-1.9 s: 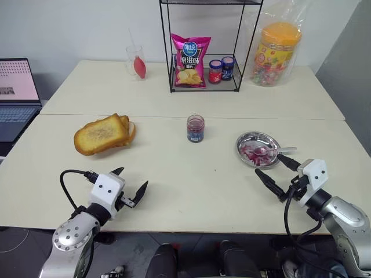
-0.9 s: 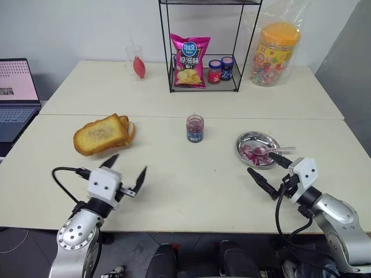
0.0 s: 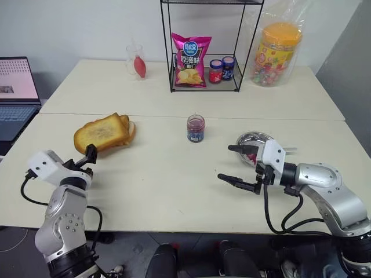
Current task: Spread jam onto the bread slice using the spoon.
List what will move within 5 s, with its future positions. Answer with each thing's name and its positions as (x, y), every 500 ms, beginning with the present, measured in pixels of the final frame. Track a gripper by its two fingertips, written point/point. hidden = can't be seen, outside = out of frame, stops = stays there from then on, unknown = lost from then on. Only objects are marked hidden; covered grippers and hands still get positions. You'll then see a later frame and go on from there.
toasted bread slice: (101, 134) (105, 131) (109, 129) (134, 124) (175, 163) (191, 182) (194, 175) stops
left gripper: (72, 160)/(92, 145) (82, 151)/(93, 139) (92, 142)/(95, 133) (118, 130)/(119, 123) (158, 155)/(160, 151) (177, 167)/(179, 166) (182, 155)/(186, 160) (184, 144)/(189, 155) (163, 149)/(168, 173) (170, 149)/(176, 176) (177, 149)/(185, 179)
right gripper: (217, 175)/(228, 147) (217, 174)/(228, 146) (217, 173)/(228, 144) (218, 172)/(229, 143) (229, 181)/(239, 152) (236, 205)/(241, 174) (234, 205)/(241, 174) (232, 202)/(240, 171) (241, 174)/(254, 150) (255, 158)/(265, 149) (270, 143)/(277, 147)

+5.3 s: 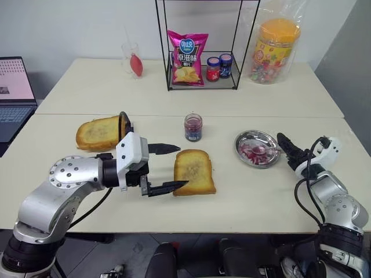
metal spoon: (274, 151) (272, 146) (269, 123) (240, 96) (202, 104) (193, 111) (192, 119) (191, 119) (192, 116) (193, 113) (193, 112)
left gripper: (181, 149)/(190, 181) (176, 150)/(184, 182) (162, 146)/(176, 173) (144, 138)/(165, 158) (140, 139)/(162, 156) (136, 139)/(158, 156) (136, 139)/(159, 156) (139, 139)/(161, 156) stops
right gripper: (278, 134)/(283, 147) (283, 133)/(285, 142) (285, 108)/(286, 116) (254, 75)/(255, 84) (204, 84)/(206, 90) (190, 94)/(194, 99) (187, 103)/(191, 107) (187, 103)/(190, 107) (190, 98)/(194, 103) (194, 94)/(197, 100) (196, 92)/(200, 98)

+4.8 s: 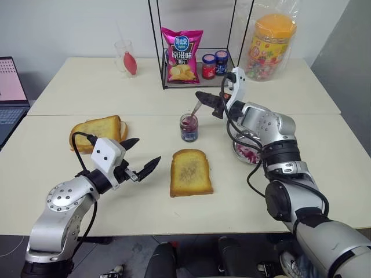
metal spoon: (193, 112) (194, 111) (194, 110) (196, 110) (198, 109) (199, 106) (196, 108) (190, 151) (194, 152) (202, 145) (190, 150)
left gripper: (140, 138)/(161, 156) (143, 137)/(163, 155) (146, 136)/(166, 155) (145, 136)/(166, 153) (146, 134)/(166, 152) (145, 134)/(166, 153) (143, 147)/(163, 167) (142, 174)/(158, 199) (150, 170)/(166, 195) (149, 168)/(165, 192) (147, 168)/(164, 191)
right gripper: (195, 93)/(199, 99) (198, 91)/(201, 98) (201, 89)/(203, 96) (203, 91)/(206, 97) (207, 92)/(209, 98) (210, 88)/(212, 94) (205, 87)/(207, 93) (190, 130)/(193, 135) (193, 132)/(196, 138) (203, 127)/(205, 132) (196, 130)/(198, 136)

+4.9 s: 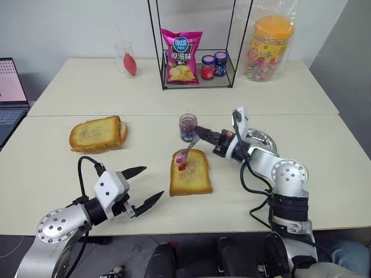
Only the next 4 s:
metal spoon: (188, 148) (194, 159) (191, 153) (202, 154) (215, 135) (263, 126) (273, 136) (269, 141) (265, 146)
left gripper: (147, 167)/(164, 191) (147, 168)/(164, 192) (148, 169)/(165, 193) (149, 168)/(166, 192) (155, 164)/(171, 188) (192, 145)/(204, 174) (211, 140)/(223, 170) (215, 141)/(226, 170) (220, 141)/(230, 170)
right gripper: (195, 128)/(197, 134) (199, 138)/(202, 145) (196, 133)/(199, 139) (207, 135)/(210, 141) (223, 115)/(226, 122) (277, 109)/(278, 117) (287, 120)/(292, 126) (282, 125)/(294, 129) (277, 130)/(296, 131)

